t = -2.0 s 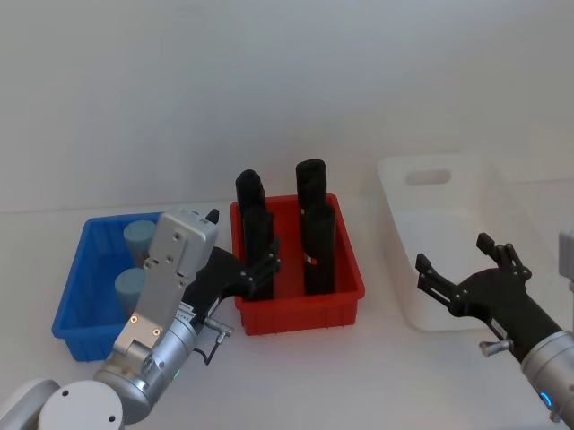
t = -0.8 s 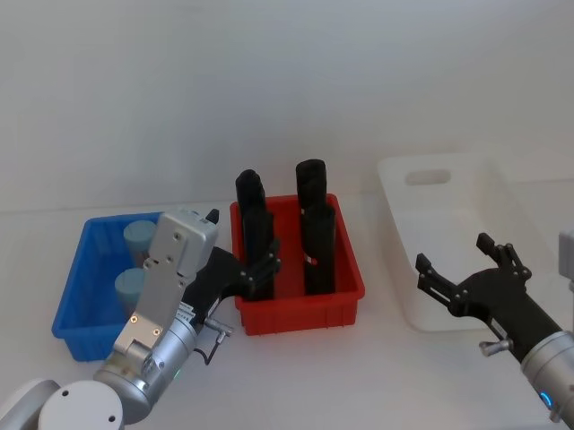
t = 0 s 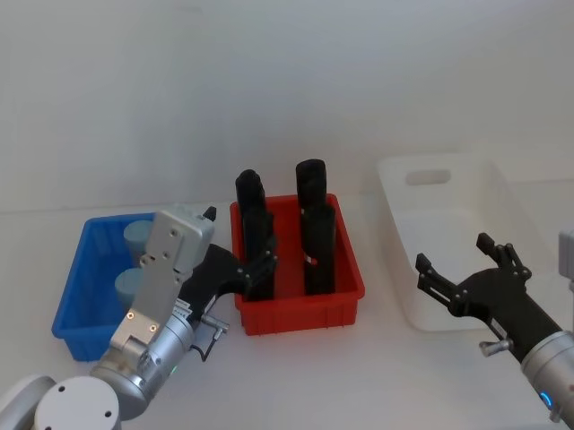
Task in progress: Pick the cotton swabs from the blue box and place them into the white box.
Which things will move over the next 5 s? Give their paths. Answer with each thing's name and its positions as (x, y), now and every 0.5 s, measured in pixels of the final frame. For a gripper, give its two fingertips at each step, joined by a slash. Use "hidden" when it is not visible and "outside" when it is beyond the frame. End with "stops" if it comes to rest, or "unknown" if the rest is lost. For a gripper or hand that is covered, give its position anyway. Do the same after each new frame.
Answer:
cotton swab jar with light blue lid: (136, 295) hidden hidden hidden hidden (136, 295) (136, 295) (136, 295) (135, 294) (135, 288) (144, 271)
robot's left gripper: (211, 215)/(270, 242) (184, 212)/(241, 234) (153, 224)/(208, 240) (129, 241)/(181, 255) (113, 253)/(165, 266) (110, 262)/(161, 274) (108, 270)/(159, 281) (106, 275)/(157, 286) (110, 281)/(151, 290) (113, 277)/(147, 284) (122, 253)/(156, 263)

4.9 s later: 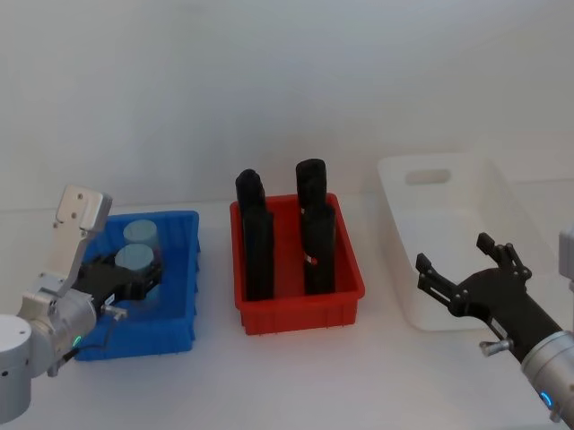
cotton swab jar with light blue lid: (139, 276) (166, 252) (209, 240) (256, 240) (275, 241) (284, 241) stops
robot's left gripper: (119, 258)/(153, 267) (144, 231)/(178, 244) (189, 215)/(221, 232) (245, 211)/(274, 233) (264, 211)/(293, 234) (271, 211)/(299, 235) stops
robot's right gripper: (420, 260)/(478, 239) (420, 260)/(478, 239) (420, 260)/(478, 239) (420, 260)/(478, 239) (420, 260)/(478, 239) (403, 262)/(460, 237) (350, 267)/(401, 231) (302, 275)/(347, 231) (284, 278)/(326, 233) (268, 275)/(307, 231) (265, 265)/(292, 235)

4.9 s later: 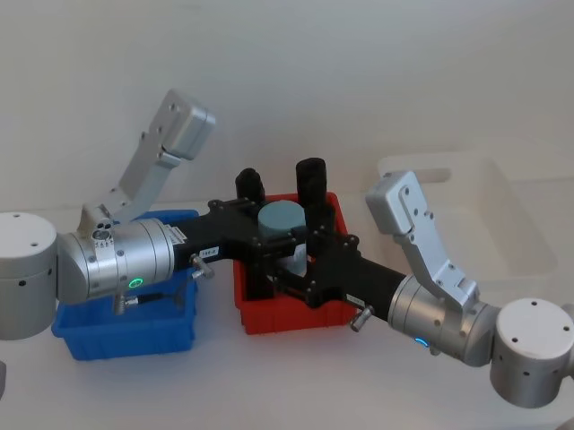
cotton swab jar with light blue lid: (284, 241) (282, 244) (312, 236) (360, 221) (427, 203) (465, 205) (460, 247) (453, 273) stops
robot's left gripper: (273, 211)/(300, 235) (266, 206)/(307, 242) (266, 206)/(307, 242) (266, 206)/(307, 242) (266, 206)/(307, 242) (266, 206)/(307, 242) (266, 206)/(307, 242) (266, 206)/(307, 242) (266, 206)/(307, 242) (266, 206)/(307, 242) (261, 208)/(304, 244)
robot's right gripper: (266, 265)/(293, 235) (264, 264)/(291, 234) (281, 256)/(309, 228) (339, 232)/(370, 209) (409, 209)/(444, 193) (447, 209)/(482, 197) (453, 222)/(488, 211) (446, 229)/(496, 214) (450, 209)/(503, 193) (454, 194)/(509, 177) (449, 204)/(504, 186)

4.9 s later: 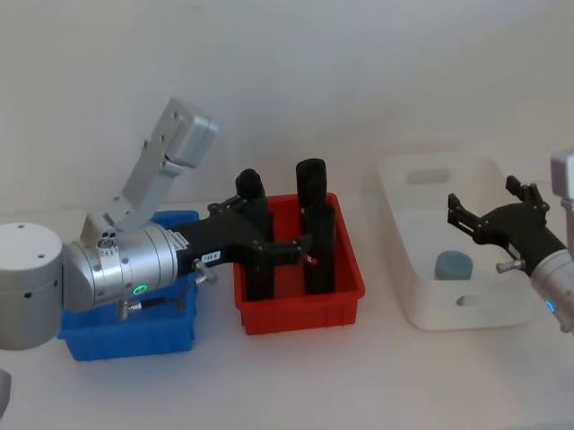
robot's left gripper: (263, 208)/(305, 243) (252, 209)/(298, 244) (238, 211)/(290, 244) (222, 215)/(278, 245) (215, 218)/(273, 245) stops
robot's right gripper: (451, 200)/(506, 182) (438, 225)/(495, 206) (425, 251)/(482, 231) (420, 260)/(478, 239) (420, 260)/(478, 239) (420, 260)/(478, 239) (420, 260)/(478, 239) (408, 255)/(463, 232) (387, 244)/(437, 219) (360, 242)/(405, 215) (328, 247)/(367, 218)

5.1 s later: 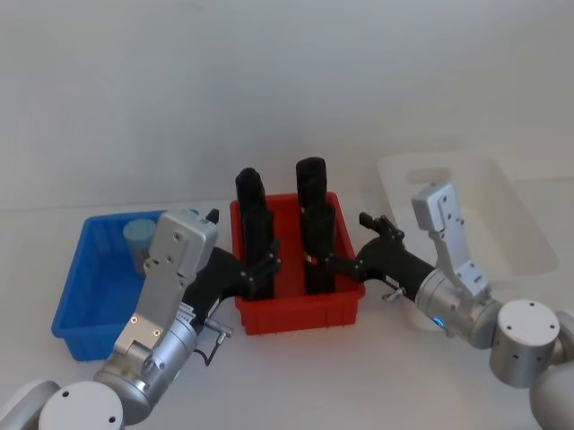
black roll of bags: (318, 250) (318, 250) (318, 250) (318, 248) (322, 236) (329, 211) (344, 187) (387, 173) (451, 178) (510, 188) (542, 193)
robot's right gripper: (322, 248)/(360, 218) (302, 246)/(338, 217) (289, 244)/(322, 215) (291, 236)/(310, 220) (299, 220)/(315, 207) (307, 186)/(322, 175) (323, 159)/(340, 149) (369, 139)/(388, 132) (435, 142)/(458, 136) (496, 152)/(520, 147) (527, 157)/(552, 153)

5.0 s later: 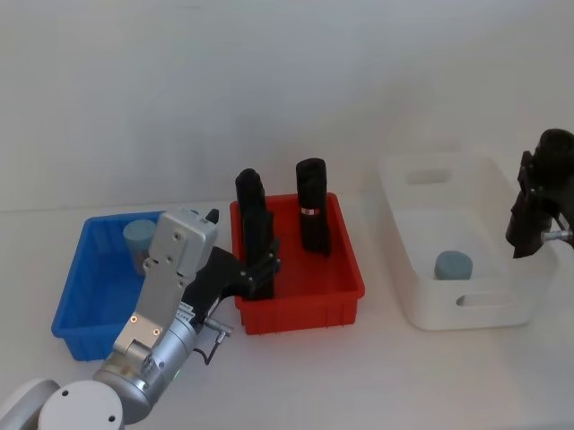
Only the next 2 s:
black roll of bags: (542, 193) (534, 244) (525, 252) (520, 256) (517, 256)
robot's right gripper: (527, 157)/(552, 153) (528, 159)/(564, 153) (510, 161)/(572, 151) (508, 159)/(569, 149) (507, 158)/(569, 148)

